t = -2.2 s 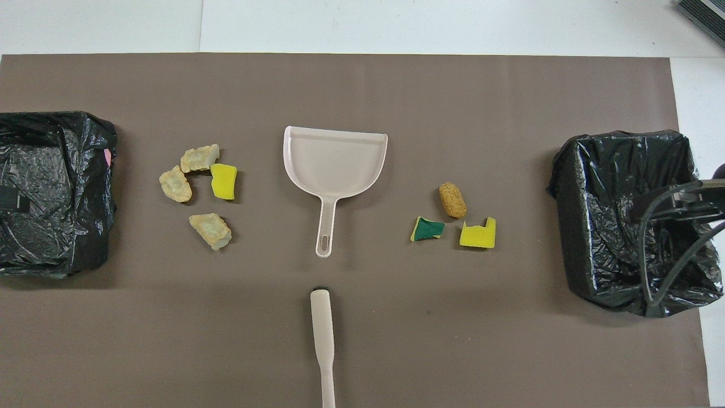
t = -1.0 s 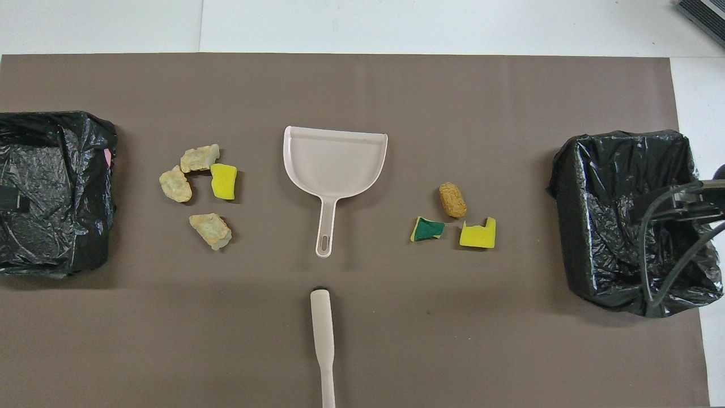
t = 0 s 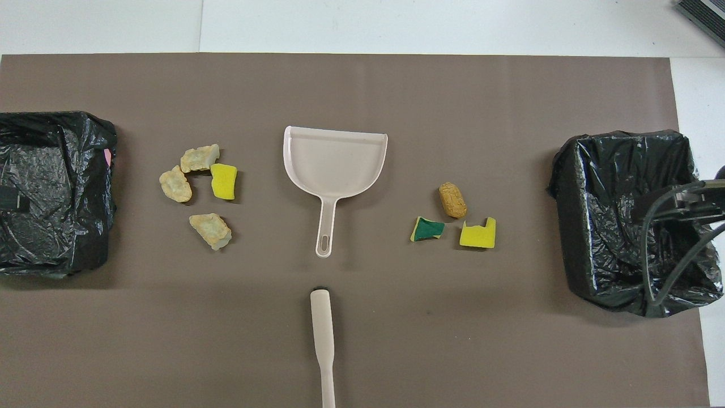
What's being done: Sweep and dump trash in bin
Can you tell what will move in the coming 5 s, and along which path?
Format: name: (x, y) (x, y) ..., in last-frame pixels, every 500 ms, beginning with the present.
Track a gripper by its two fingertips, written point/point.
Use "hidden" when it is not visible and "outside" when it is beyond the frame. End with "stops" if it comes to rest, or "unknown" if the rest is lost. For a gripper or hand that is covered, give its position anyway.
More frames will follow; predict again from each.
robot's left gripper: (17, 207)/outside (17, 207)/outside (17, 207)/outside (17, 207)/outside (17, 207)/outside (17, 207)/outside (17, 207)/outside (18, 207)/outside (88, 215)/(22, 218) (240, 319)/(180, 319) (312, 363)/(260, 366)
robot's right gripper: (697, 216)/(635, 216) (698, 216)/(635, 216) (698, 216)/(635, 216) (699, 217)/(636, 216) (699, 216)/(636, 216) (695, 216)/(633, 216) (695, 216)/(633, 216) (695, 216)/(633, 216) (701, 217)/(638, 216) (705, 221)/(642, 219) (627, 195)/(571, 201)

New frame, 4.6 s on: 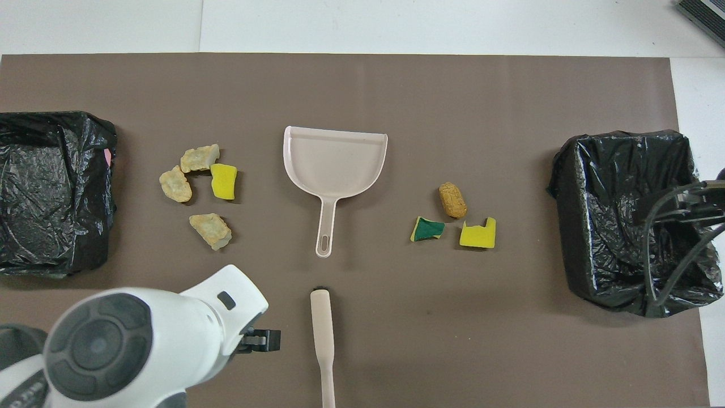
beige hand brush: (324, 355) (324, 355) (324, 355) (324, 355) (324, 355) (315, 356) (257, 325) (185, 273) (151, 237) (131, 212) (136, 206)
robot's left gripper: (265, 340)/(208, 340) (320, 368)/(271, 372) (346, 376)/(301, 380) (352, 387)/(309, 391) (340, 388)/(315, 390) (323, 385)/(311, 387) (270, 359)/(256, 359) (153, 294)/(139, 293) (127, 252)/(114, 251) (134, 245)/(121, 244) (132, 235)/(120, 234)
robot's right gripper: (697, 218)/(635, 218) (597, 187)/(543, 193) (506, 182)/(458, 183) (487, 194)/(441, 196) (488, 193)/(442, 196) (491, 188)/(444, 190) (487, 179)/(439, 181) (404, 195)/(358, 194) (351, 223)/(309, 220) (347, 225)/(310, 223) (340, 233)/(311, 232)

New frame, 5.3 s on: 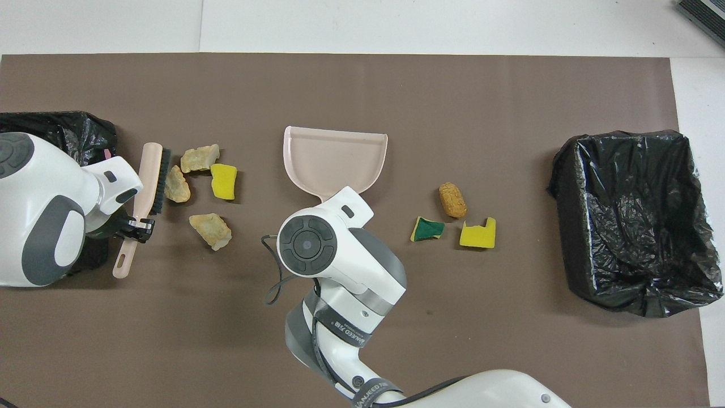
beige dustpan: (334, 175) (334, 176) (341, 171) (353, 177) (362, 186) (356, 199) (352, 214) stops
beige hand brush: (143, 206) (148, 210) (176, 213) (175, 216) (175, 223) (208, 239) (264, 251) (286, 257) (209, 199) (181, 166) (204, 174)
yellow sponge piece: (224, 181) (224, 181) (232, 181) (237, 179) (242, 177) (251, 176) (272, 171) stops
ridged bread piece: (199, 158) (199, 158) (214, 155) (223, 154) (228, 154) (228, 156) (229, 158) (229, 158) (229, 158) (229, 158) (234, 163)
small bread piece: (176, 185) (173, 185) (196, 187) (209, 189) (217, 192) (235, 198) (292, 215) (324, 228) stops
wide bread piece: (211, 230) (211, 230) (212, 230) (218, 235) (224, 239) (238, 244) (275, 257) hidden (284, 264) stops
robot's left gripper: (141, 239)/(128, 238) (156, 242)/(144, 242) (199, 248)/(187, 248) (159, 232)/(147, 236) (184, 252)/(172, 254) (208, 265)/(197, 266) (275, 282)/(263, 282) (285, 286)/(273, 285) (199, 226)/(186, 225) (175, 190)/(163, 188) (206, 214)/(195, 210)
robot's right gripper: (341, 231)/(315, 230) (338, 227)/(324, 227) (364, 214)/(349, 215) (402, 212)/(388, 220) (428, 203)/(421, 217) (413, 201)/(409, 215) (407, 201)/(408, 215) stops

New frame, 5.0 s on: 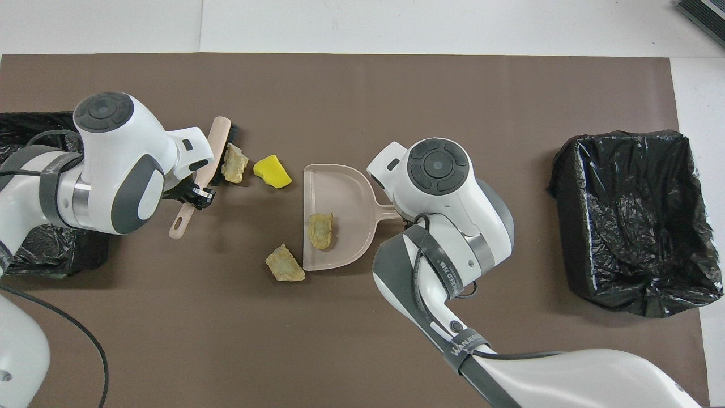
beige dustpan: (352, 216) (352, 216) (351, 216) (354, 229) (358, 251) (353, 269) (353, 268) (353, 263) (404, 225) (500, 179) (606, 188)
beige hand brush: (204, 175) (266, 227) (283, 240) (268, 259) (259, 299) (291, 304) (291, 297) (264, 274) (241, 256) (255, 264) (308, 298)
yellow sponge piece: (272, 171) (318, 189) (331, 193) (333, 204) (338, 225) (338, 241) (345, 242) (346, 236) (396, 198) (490, 153) (596, 159)
ridged bread piece: (234, 163) (295, 209) (317, 224) (318, 237) (325, 261) (329, 279) (341, 282) (342, 276) (389, 239) (481, 196) (589, 204)
small bread piece: (319, 230) (331, 238) (338, 244) (340, 255) (349, 277) (349, 298) (355, 300) (355, 294) (404, 259) (497, 219) (606, 228)
wide bread piece: (284, 264) (286, 268) (288, 271) (289, 270) (292, 268) (309, 268) (323, 271) (321, 265) (368, 227) (458, 183) (562, 190)
robot's left gripper: (206, 214)/(196, 211) (273, 266)/(262, 264) (276, 269)/(264, 269) (267, 303)/(255, 310) (292, 327)/(280, 332) (306, 337)/(294, 337) (284, 325)/(271, 323) (251, 297)/(238, 296) (212, 275)/(199, 274) (269, 304)/(255, 304) (334, 339)/(322, 340)
robot's right gripper: (407, 203)/(407, 218) (407, 204)/(407, 218) (405, 205)/(406, 219) (414, 218)/(416, 232) (415, 251)/(417, 265) (412, 259)/(413, 273) (412, 259)/(413, 273) (415, 248)/(415, 263) (479, 203)/(478, 218) (588, 171)/(587, 187) (718, 182)/(719, 199)

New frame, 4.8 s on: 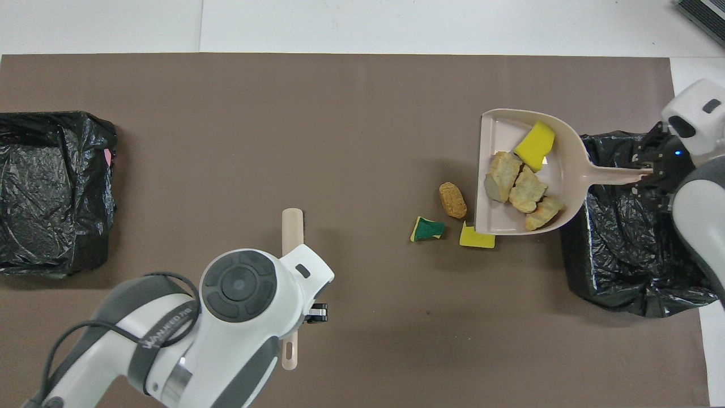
beige dustpan: (547, 172) (684, 209) (702, 234) (712, 245) (716, 241) (692, 232) (589, 202) (513, 156) (439, 142) (369, 154) (339, 161)
beige hand brush: (292, 284) (330, 316) stops
yellow sponge piece: (535, 145) (679, 179) (680, 200) (661, 210) (655, 203) (657, 204) (657, 204) hidden (657, 204) stops
ridged bread piece: (527, 189) (672, 224) (660, 241) (606, 238) (606, 238) (606, 238) hidden hidden (606, 238) stops
small bread piece: (543, 213) (692, 248) (686, 261) (643, 253) (652, 253) (651, 254) (651, 254) hidden (651, 254) stops
wide bread piece: (502, 176) (643, 210) (598, 216) (594, 212) (594, 212) (594, 212) hidden hidden (594, 212) stops
robot's left gripper: (319, 324)/(306, 324) (339, 343)/(327, 344) (338, 346)/(326, 347) (339, 343)/(324, 344) (340, 315)/(297, 322) (279, 264)/(234, 275) (190, 245)/(142, 249) (119, 238)/(64, 236) (88, 230)/(27, 227) (89, 219)/(28, 217) (98, 209)/(37, 208)
robot's right gripper: (656, 170)/(656, 187) outside outside outside outside outside (668, 215)/(662, 232) (569, 195)/(556, 206) (468, 197)/(453, 201) (385, 208)/(370, 209) (333, 215)/(319, 215)

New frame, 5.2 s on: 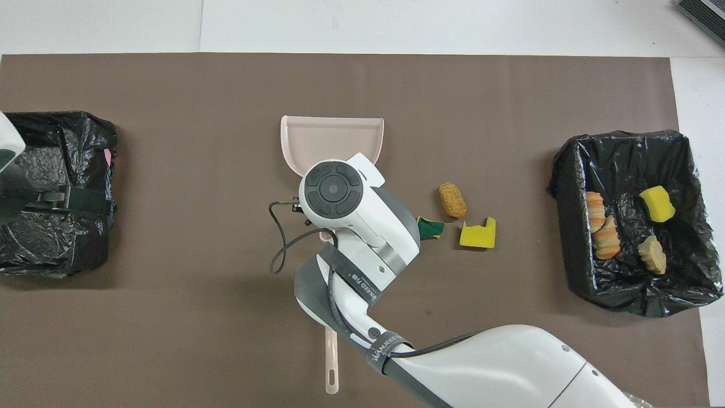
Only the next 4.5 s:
robot's left gripper: (101, 209)/(40, 208) (98, 206)/(36, 205) (91, 199)/(30, 199) (100, 212)/(39, 211) (101, 221)/(41, 214) (90, 226)/(29, 220) (88, 229)/(27, 223) (90, 228)/(29, 222) (91, 228)/(29, 222) (143, 183)/(84, 185)
robot's right gripper: (340, 210)/(318, 209) (384, 195)/(337, 190) (507, 161)/(453, 167) (625, 159)/(568, 170) (671, 165)/(611, 171) (696, 176)/(634, 178) (692, 180)/(632, 181) (671, 207)/(613, 208) (562, 242)/(506, 242) (437, 273)/(387, 266)

